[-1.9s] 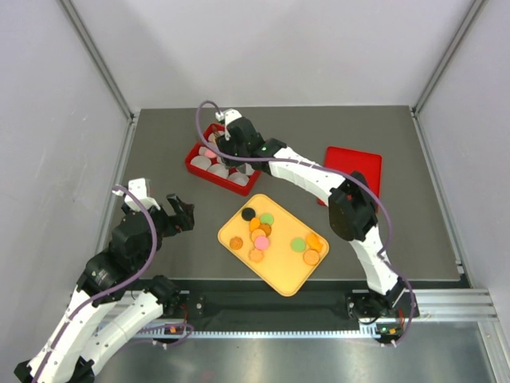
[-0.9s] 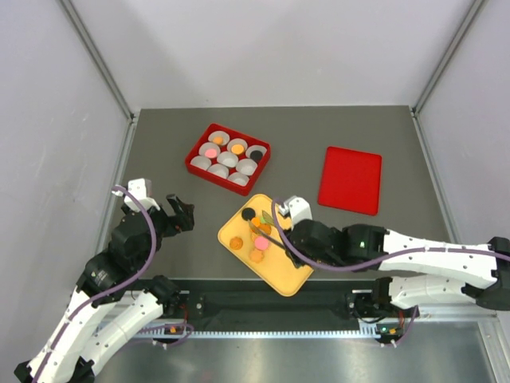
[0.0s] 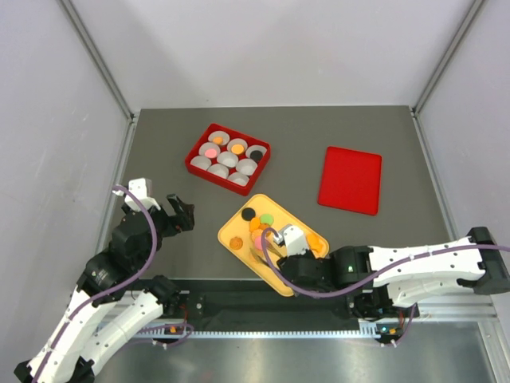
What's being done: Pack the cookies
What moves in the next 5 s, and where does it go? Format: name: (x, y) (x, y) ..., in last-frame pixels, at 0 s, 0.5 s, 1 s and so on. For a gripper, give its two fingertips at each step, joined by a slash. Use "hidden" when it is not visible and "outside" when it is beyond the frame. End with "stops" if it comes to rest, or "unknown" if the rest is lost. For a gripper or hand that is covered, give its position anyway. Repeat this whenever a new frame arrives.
metal tongs: (280, 269) (278, 270) (277, 271) (276, 271) (277, 261) (275, 216) (257, 164) (242, 166) (241, 169) (245, 165) (271, 162)
orange flower-shaped cookie: (256, 255) (256, 255) (256, 255) (256, 255) (257, 243) (254, 196) (239, 148) (227, 154) (228, 159) stops
robot's right gripper: (288, 279)/(298, 271) (286, 281)/(295, 273) (284, 282)/(293, 274) (284, 283)/(291, 276) (285, 278)/(292, 272) (288, 226)/(296, 221) (260, 169)/(267, 166) (246, 179)/(252, 175) (245, 177)/(253, 173) (246, 172)/(255, 167) (275, 173)/(285, 169)

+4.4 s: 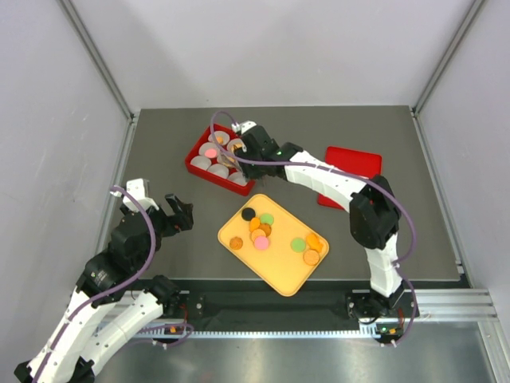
metal tongs: (241, 166) (270, 154) (279, 227) (280, 246) (279, 252) (277, 257) (278, 257) (281, 246) (274, 206) (261, 164) (257, 172)
pink round cookie: (261, 243) (261, 243) (261, 243) (261, 243) (261, 243) (261, 243) (264, 242) (264, 229) (255, 188) (244, 148) (243, 160)
robot's right gripper: (245, 174)/(255, 170) (270, 165)/(281, 160) (286, 243)/(295, 236) (285, 265)/(295, 257) (284, 268)/(296, 259) (283, 269)/(295, 261) (284, 269)/(293, 263) (291, 266)/(299, 260) (284, 202)/(293, 198) (262, 173)/(269, 169) (259, 178)/(267, 174)

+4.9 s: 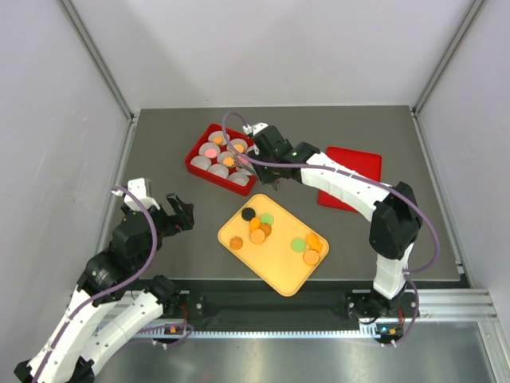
metal tongs: (257, 172) (257, 172) (257, 172) (259, 178) (271, 210) (272, 240) (270, 249) (269, 251) (270, 251) (275, 239) (270, 203)
orange round cookie: (257, 235) (257, 235) (257, 235) (257, 235) (257, 235) (257, 235) (257, 235) (257, 235) (258, 235) (261, 223) (253, 185)
robot's right gripper: (260, 178)/(267, 174) (259, 178)/(267, 174) (260, 179)/(269, 175) (261, 179)/(271, 174) (275, 226)/(285, 219) (276, 256)/(287, 248) (275, 263)/(285, 254) (276, 265)/(286, 256) (279, 263)/(287, 257) (283, 258)/(292, 250) (278, 212)/(288, 206)

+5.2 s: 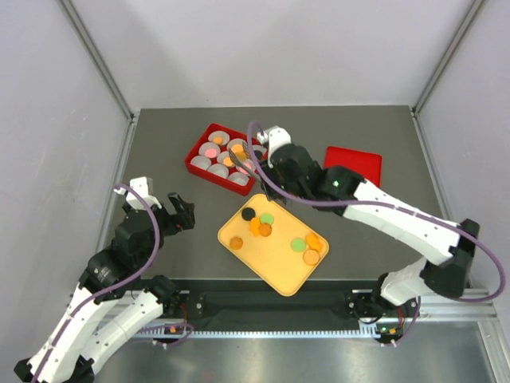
metal tongs: (258, 173) (238, 167) (222, 165) (218, 170) (218, 169) (225, 167) (231, 165) (272, 217) (284, 238) (285, 242) (285, 243)
orange round cookie: (239, 155) (220, 152) (204, 152) (200, 160) stops
robot's right gripper: (264, 185)/(274, 180) (232, 166)/(241, 161) (224, 173)/(232, 168) (220, 176)/(228, 171) (219, 176)/(227, 171) (219, 176)/(228, 170) (232, 173)/(242, 167) (276, 225)/(287, 218) (288, 246)/(297, 240) (289, 249)/(298, 243) (291, 253)/(300, 247)

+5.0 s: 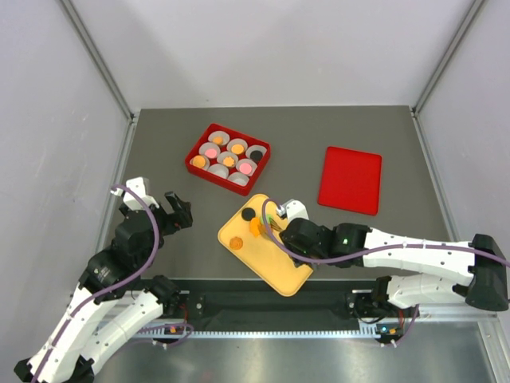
metal tongs: (284, 243) (284, 243) (287, 239) (276, 210) (257, 183) (243, 179) (235, 177) (235, 177) (238, 173) (272, 191) (292, 220)
orange swirl cookie: (265, 230) (265, 230) (266, 223) (256, 193) (238, 167) (226, 166) (219, 167) (219, 170) stops
robot's right gripper: (291, 253)/(300, 247) (292, 254)/(299, 248) (295, 251)/(302, 246) (286, 222)/(293, 217) (253, 183)/(260, 178) (241, 183)/(248, 179) (240, 185)/(247, 180) (239, 184)/(247, 179) (238, 182)/(247, 177) (278, 190)/(288, 184) (298, 233)/(307, 228)

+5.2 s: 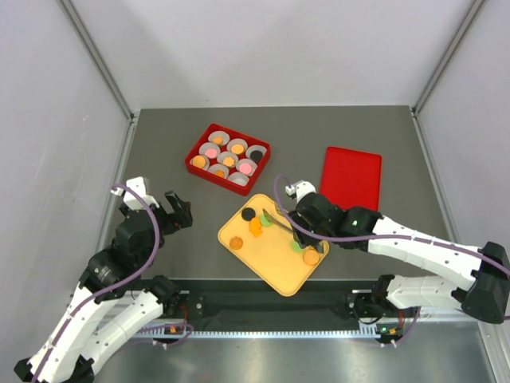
metal tongs: (292, 228) (289, 234) (288, 235) (286, 235) (285, 234) (291, 228) (284, 199) (256, 181) (253, 185) stops
green round cookie: (267, 219) (267, 219) (267, 219) (267, 218) (266, 217) (272, 213) (264, 182) (238, 167) (237, 176) stops
robot's right gripper: (296, 237)/(305, 231) (293, 242)/(302, 236) (292, 244)/(301, 238) (290, 243)/(300, 236) (289, 242)/(298, 236) (296, 236)/(303, 231) (288, 208)/(297, 203) (261, 188)/(268, 183) (259, 192)/(266, 187) stops

